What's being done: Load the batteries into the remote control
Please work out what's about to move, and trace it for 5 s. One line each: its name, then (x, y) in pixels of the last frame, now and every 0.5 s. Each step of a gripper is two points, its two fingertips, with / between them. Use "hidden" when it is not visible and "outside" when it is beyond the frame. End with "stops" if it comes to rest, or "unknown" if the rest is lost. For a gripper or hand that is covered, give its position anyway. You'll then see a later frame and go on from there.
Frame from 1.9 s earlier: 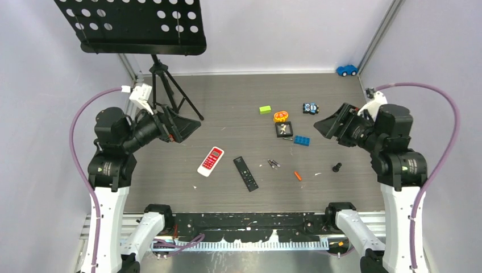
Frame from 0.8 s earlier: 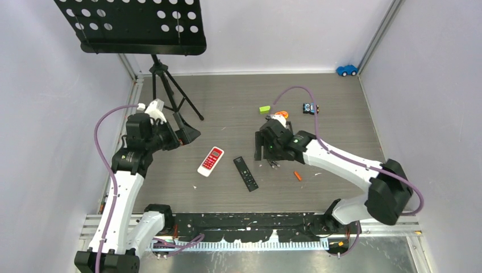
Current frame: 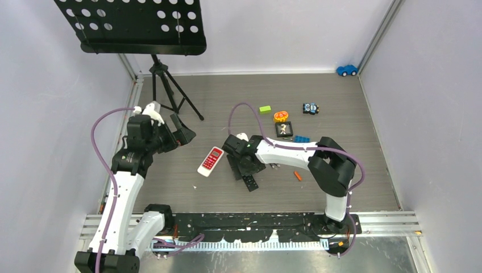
black remote control: (246, 173) (246, 173) (247, 173) (243, 132) (243, 108) (239, 102) (237, 103) (232, 108) (222, 116) (226, 129) (224, 131)
black battery cover: hidden hidden hidden hidden hidden hidden hidden (238, 95) (230, 103) (237, 117) (237, 120)
robot's left gripper: (176, 141)/(194, 133) (176, 141)/(195, 133) (181, 141)/(198, 133) (203, 133)/(211, 126) (222, 129)/(224, 126) (236, 129)/(234, 125) (236, 128)/(235, 126) (226, 128)/(230, 131) (211, 130)/(218, 136) (213, 139)/(219, 147) (213, 141)/(219, 151)
robot's right gripper: (241, 177)/(257, 171) (244, 181)/(256, 175) (247, 180)/(255, 176) (239, 142)/(245, 141) (238, 116)/(241, 117) (233, 111)/(234, 113) (231, 112)/(233, 115) (235, 109)/(246, 116) (231, 109)/(242, 116) (228, 124)/(238, 125) (230, 129)/(232, 130)

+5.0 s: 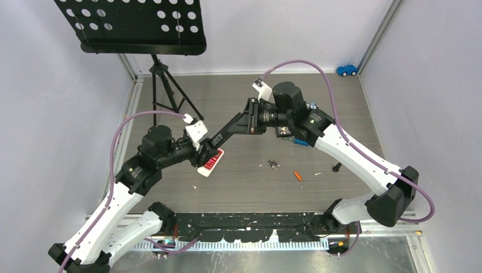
black remote control: (224, 131) (239, 113) (237, 99) (234, 101) (231, 104) (230, 110) (230, 116) (229, 120) stops
black battery cover: (236, 120) (254, 108) (254, 97) (251, 100) (247, 103) (246, 111) (245, 120) (245, 125) stops
robot's left gripper: (213, 141)/(220, 151) (217, 121)/(232, 130) (235, 109)/(237, 108) (232, 102)/(230, 101) (228, 101)/(228, 100) (228, 110)/(228, 110) (228, 115)/(228, 114) (227, 116)/(227, 115) (222, 113)/(222, 111) (223, 114)/(223, 113) (223, 117)/(224, 116)
robot's right gripper: (230, 130)/(232, 130) (244, 113)/(245, 113) (243, 100)/(243, 101) (242, 103)/(242, 104) (240, 111)/(243, 117) (238, 121)/(242, 123) (236, 122)/(236, 122) (238, 125)/(239, 125) (243, 119)/(246, 122) (245, 121)/(248, 124) (250, 126)/(252, 128)

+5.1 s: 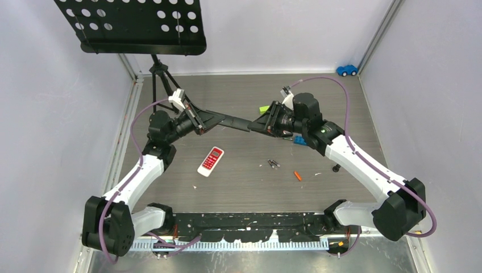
black remote control: (227, 121) (227, 121) (227, 123) (225, 127) (223, 137) (222, 144) (225, 142) (230, 145) (237, 153) (232, 141) (228, 138)
black battery cover: (242, 124) (242, 124) (241, 125) (241, 122) (246, 123) (251, 147) (251, 148) (251, 148) (251, 148) hidden (251, 148)
robot's left gripper: (224, 117)/(224, 116) (224, 117)/(224, 116) (223, 119)/(224, 118) (223, 122)/(224, 121) (221, 135)/(222, 134) (220, 142)/(221, 141) (223, 137)/(224, 137) (232, 142)/(232, 143) (238, 149)/(238, 149) (234, 128)/(235, 127) (234, 125)/(234, 124)
robot's right gripper: (250, 126)/(252, 128) (246, 125)/(254, 132) (248, 127)/(250, 129) (247, 121)/(248, 122) (251, 123)/(253, 125) (252, 145)/(259, 149) (245, 139)/(256, 142) (235, 162)/(238, 157) (240, 164)/(240, 163) (230, 150)/(230, 150) (227, 146)/(233, 145)

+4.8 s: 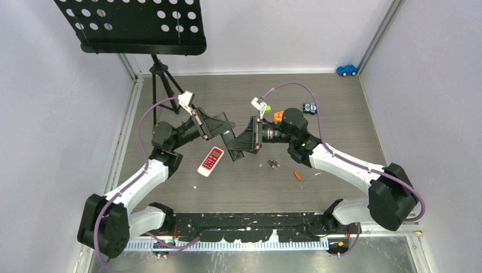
black remote control: (229, 136) (225, 143) (225, 148) (226, 149) stops
orange battery: (297, 176) (297, 176) (297, 176) (297, 176) (297, 176) (297, 176) (297, 176) (296, 176) (294, 175) (290, 165) (284, 153)
robot's left gripper: (234, 124)/(234, 124) (228, 131)/(230, 131) (229, 138)/(230, 138) (231, 138)/(232, 138) stops
robot's right gripper: (227, 147)/(229, 146) (246, 143)/(257, 144) (285, 153)/(296, 155) (283, 157)/(292, 159) (291, 162)/(303, 167) (293, 167)/(304, 171) (293, 171)/(302, 174) (296, 173)/(299, 175) (294, 173)/(297, 174) (287, 162)/(288, 163) (276, 145)/(277, 145)

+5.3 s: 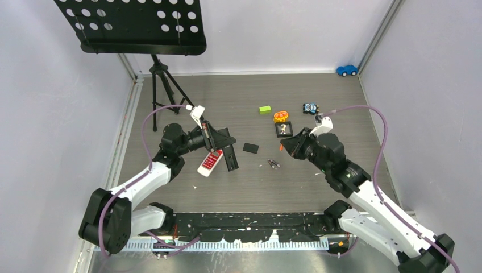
orange battery: (282, 146) (297, 160) (296, 165) (295, 164) (295, 162) hidden hidden hidden (300, 158) (298, 158) (287, 145)
robot's right gripper: (283, 141)/(284, 141) (300, 157)/(300, 158) (300, 164)/(301, 165) (291, 144)/(304, 153) (287, 144)/(300, 134) (292, 163)/(299, 150) (293, 165)/(299, 153) (293, 162)/(298, 152) (293, 158)/(299, 151) (295, 159)/(298, 156) (293, 154)/(293, 154)

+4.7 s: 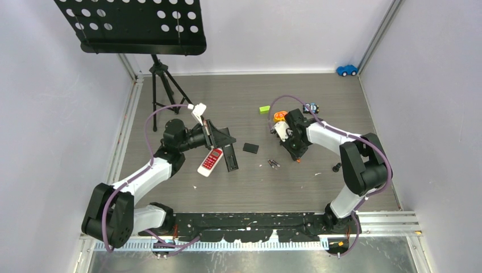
black remote control: (228, 149) (229, 146) (232, 141) (233, 138) (233, 137) (232, 138) (232, 137) (232, 135) (231, 130) (230, 126) (229, 125)
orange battery: (297, 158) (277, 134) (250, 137) (238, 144) (238, 143) (236, 143) (235, 144) (235, 144) (235, 140) stops
robot's left gripper: (234, 139)/(235, 139) (233, 137)/(234, 137) (236, 128)/(236, 127) (237, 125)/(237, 124) (237, 125)/(237, 124) (237, 125)/(237, 124) (237, 125)/(236, 124) (236, 124)/(236, 123) (232, 115)/(232, 114) stops
robot's right gripper: (296, 158)/(296, 158) (279, 132)/(279, 132) (237, 141)/(237, 141) (238, 139)/(238, 139) (239, 143)/(239, 143) (238, 144)/(238, 143) (233, 147)/(238, 144) (234, 143)/(250, 136) (252, 128)/(266, 139) (232, 123)/(240, 136) (227, 129)/(232, 137)

